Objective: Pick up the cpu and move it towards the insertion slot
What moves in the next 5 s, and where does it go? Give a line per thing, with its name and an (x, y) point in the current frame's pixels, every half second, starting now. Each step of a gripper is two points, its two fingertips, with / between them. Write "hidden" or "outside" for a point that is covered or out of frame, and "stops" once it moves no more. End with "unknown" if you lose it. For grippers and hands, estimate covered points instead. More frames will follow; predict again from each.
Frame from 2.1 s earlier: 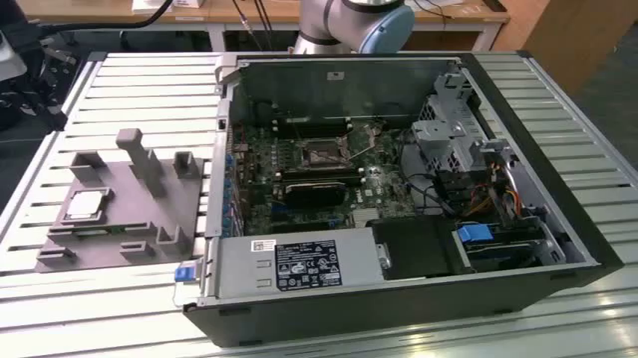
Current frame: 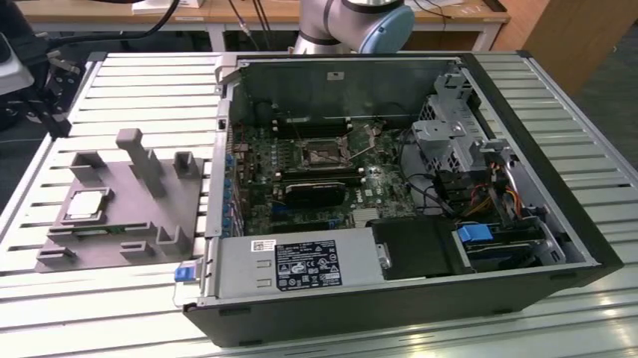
gripper: (65, 132)/(65, 132) (68, 137)/(68, 137) (71, 142)/(71, 142) (73, 146)/(73, 146) (74, 149)/(73, 149) (73, 152)/(73, 152) (74, 156)/(74, 156) (75, 160)/(74, 160) (76, 163)/(76, 163) (78, 167)/(77, 167) (78, 170)/(77, 170)

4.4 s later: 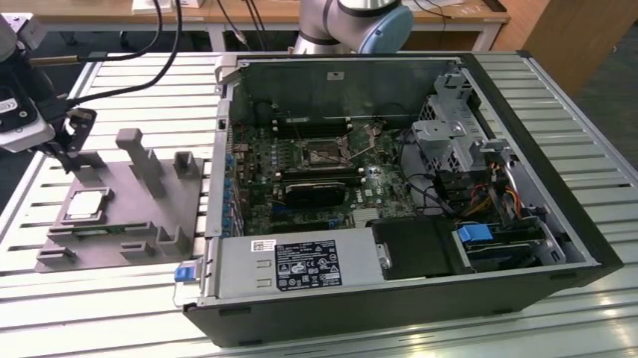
gripper: (77, 166)/(77, 166) (78, 169)/(77, 169) (77, 172)/(77, 172) (76, 175)/(76, 175) (75, 178)/(75, 178) (75, 181)/(75, 181) (77, 185)/(77, 185) (79, 189)/(79, 189) (80, 193)/(80, 193) (82, 197)/(82, 197) (84, 200)/(84, 200)

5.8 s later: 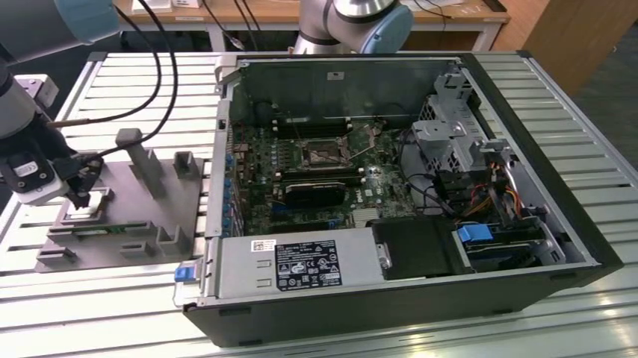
gripper: (86, 202)/(86, 202) (87, 203)/(87, 203) (87, 204)/(87, 204) (87, 204)/(87, 204) (90, 204)/(83, 204) (97, 203)/(75, 205) (102, 202)/(68, 205) stops

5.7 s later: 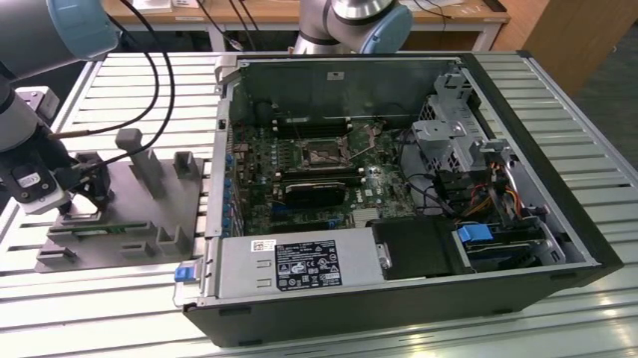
square silver CPU: (85, 204) (85, 204) (84, 204) (82, 202) (80, 200) (76, 196) (72, 192) (67, 187) (63, 183) (57, 177) (49, 169)
gripper: (104, 206)/(71, 209) (104, 206)/(71, 209) (102, 207)/(73, 209) (101, 205)/(72, 208) (98, 202)/(68, 204) (95, 198)/(65, 201) (92, 194)/(61, 197) (88, 190)/(57, 193) (84, 185)/(51, 187) (78, 178)/(44, 180) (71, 170)/(37, 172)

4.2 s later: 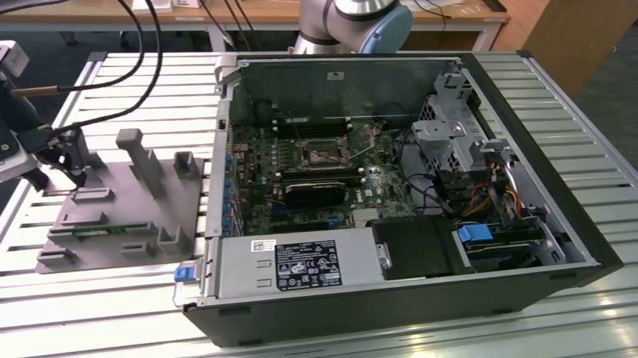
square silver CPU: (61, 181) (54, 174) (46, 166) (38, 157) (30, 147) (20, 136) (9, 123) (5, 116) (6, 113) (6, 109) (7, 106)
gripper: (81, 182)/(49, 185) (75, 175)/(41, 177) (68, 166)/(33, 169) (61, 157)/(24, 160) (52, 148)/(15, 150) (43, 137)/(4, 139) (33, 125)/outside (22, 112)/outside (17, 106)/outside (18, 106)/outside (27, 106)/outside

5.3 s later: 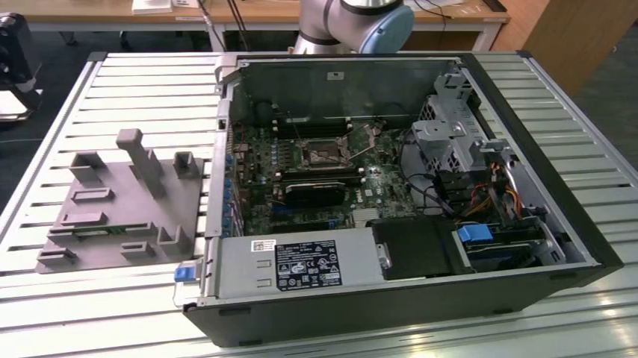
square silver CPU: (8, 103) (25, 103) (42, 103) (60, 103) (78, 103) (97, 103) (115, 102) (134, 101) (153, 101) (172, 100) (183, 99)
gripper: (35, 105)/outside (51, 105)/(8, 107) (69, 104)/(27, 107) (87, 104)/(45, 106) (105, 103)/(64, 105) (123, 103)/(82, 105) (141, 102)/(101, 104) (160, 102)/(120, 104) (178, 101)/(139, 103) (196, 101)/(157, 103) (213, 100)/(175, 102)

